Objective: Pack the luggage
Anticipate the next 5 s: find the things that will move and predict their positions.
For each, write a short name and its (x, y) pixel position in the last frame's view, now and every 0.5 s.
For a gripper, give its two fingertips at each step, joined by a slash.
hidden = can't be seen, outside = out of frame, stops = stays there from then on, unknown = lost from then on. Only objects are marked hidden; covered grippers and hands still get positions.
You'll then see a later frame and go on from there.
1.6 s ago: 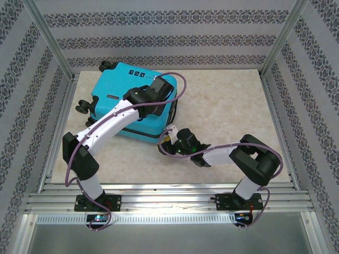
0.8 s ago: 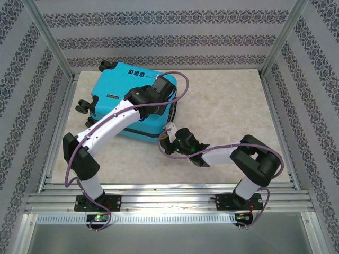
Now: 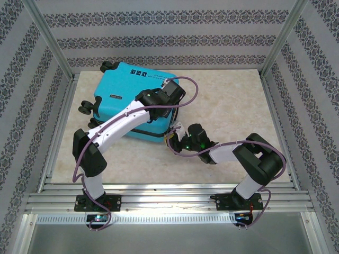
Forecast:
turquoise wheeled suitcase: (135, 101) (136, 99) (136, 98) (136, 97) (136, 97) (134, 96) (133, 96) (131, 94) (128, 92) stops
robot's left gripper: (152, 100)/(163, 106) (153, 99)/(163, 105) (151, 100)/(162, 105) (164, 98)/(177, 106) (171, 95)/(182, 104) (165, 96)/(173, 103) (163, 98)/(172, 104) (161, 97)/(170, 102) (160, 98)/(168, 102) (151, 135)/(157, 139) (145, 117)/(157, 122)
robot's right gripper: (165, 139)/(165, 139) (170, 136)/(170, 136) (173, 132)/(173, 132) (172, 132)/(172, 132) (171, 132)/(171, 132) (172, 131)/(172, 131) (175, 126)/(175, 126) (175, 116)/(175, 116) (173, 108)/(173, 108) (172, 110)/(172, 110) (170, 112)/(170, 112)

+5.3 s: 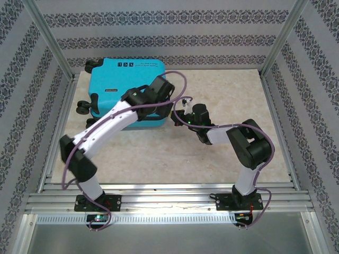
turquoise wheeled suitcase: (127, 93) (127, 93) (127, 93) (123, 95) (119, 98) (117, 97) stops
robot's left gripper: (150, 100)/(165, 107) (155, 71)/(170, 78) (151, 77)/(165, 83) (151, 84)/(162, 87) (146, 93)/(157, 95) (144, 93)/(154, 95) (145, 93)/(154, 95) (145, 94)/(155, 96) stops
robot's right gripper: (170, 112)/(170, 112) (170, 112)/(170, 112) (170, 112)/(170, 112) (167, 116)/(167, 116) (161, 122)/(161, 122) (161, 114)/(161, 114) (160, 113)/(160, 113) (153, 119)/(157, 116) (152, 121)/(153, 120) (154, 123)/(155, 120) (154, 127)/(156, 124)

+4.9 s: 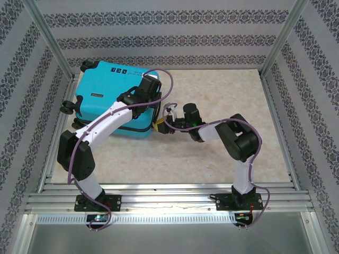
robot's left gripper: (146, 96)/(155, 98) (146, 96)/(155, 98) (146, 97)/(155, 98) (146, 97)/(155, 98) (146, 97)/(155, 99) (147, 96)/(156, 98) (148, 96)/(156, 98) (149, 95)/(157, 96) (148, 99)/(155, 100) (145, 104)/(152, 105) (147, 104)/(154, 105)
robot's right gripper: (154, 126)/(157, 123) (152, 128)/(154, 125) (152, 126)/(154, 124) (152, 126)/(153, 125) (153, 125)/(153, 125) (155, 122)/(155, 122) (156, 120)/(156, 120) (156, 115)/(156, 115) (154, 120)/(154, 120) (153, 122)/(153, 122) (154, 115)/(154, 115)

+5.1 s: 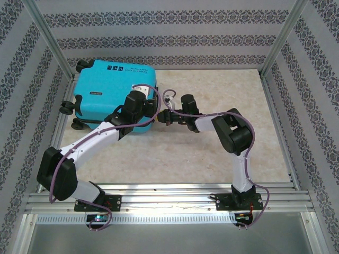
turquoise wheeled suitcase: (114, 95) (112, 100) (109, 103) (109, 103) (109, 103) (109, 103) (109, 103) (111, 100) stops
robot's left gripper: (147, 104)/(154, 105) (139, 114)/(147, 116) (109, 115)/(124, 114) (66, 114)/(79, 104) (56, 111)/(63, 99) (56, 111)/(61, 99) (61, 104)/(62, 98) (66, 97)/(65, 90) stops
robot's right gripper: (154, 115)/(154, 115) (148, 105)/(148, 105) (152, 118)/(153, 116) (148, 127)/(150, 125) (149, 130)/(151, 127) (150, 132)/(152, 129) (149, 134)/(150, 131) (145, 135)/(148, 130) (142, 132)/(144, 128) (141, 131)/(143, 128) (141, 128)/(141, 128)

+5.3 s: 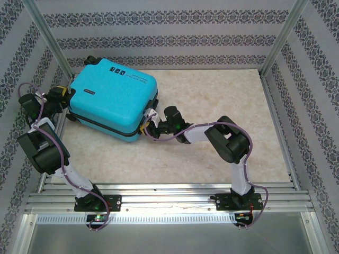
turquoise wheeled suitcase: (112, 99) (114, 93) (116, 88) (115, 90) (114, 92) stops
robot's left gripper: (67, 94)/(65, 88) (68, 94)/(66, 88) (74, 95)/(72, 89) (68, 98)/(67, 87) (91, 66)/(101, 58) (149, 75)/(162, 80) (144, 83)/(158, 92) (143, 85)/(154, 93) (140, 89)/(149, 95) (140, 90)/(149, 94) (141, 93)/(150, 96)
robot's right gripper: (140, 129)/(140, 129) (146, 120)/(146, 120) (153, 108)/(153, 108) (150, 114)/(150, 114) (146, 121)/(146, 121) (147, 119)/(147, 119) (148, 119)/(148, 119) (148, 120)/(148, 120) (150, 115)/(150, 115) (153, 103)/(153, 103) (157, 96)/(158, 96)

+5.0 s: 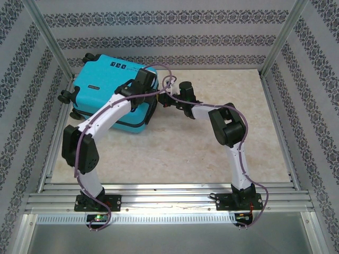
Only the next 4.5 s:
turquoise wheeled suitcase: (113, 93) (113, 101) (113, 104) (115, 103) (113, 104) (110, 110) (109, 112) stops
robot's left gripper: (141, 93)/(150, 96) (136, 117)/(145, 119) (131, 136)/(142, 139) (151, 69)/(165, 73) (144, 77)/(155, 81) (146, 93)/(154, 96) (145, 97)/(154, 100) (145, 98)/(153, 100) (146, 98)/(154, 100) (150, 104)/(157, 106)
robot's right gripper: (157, 96)/(158, 96) (153, 117)/(153, 117) (161, 107)/(162, 107) (158, 109)/(158, 109) (157, 112)/(157, 112) (155, 123)/(155, 123) (157, 121)/(157, 121) (157, 119)/(157, 119) (161, 112)/(161, 112) (161, 113)/(161, 113)

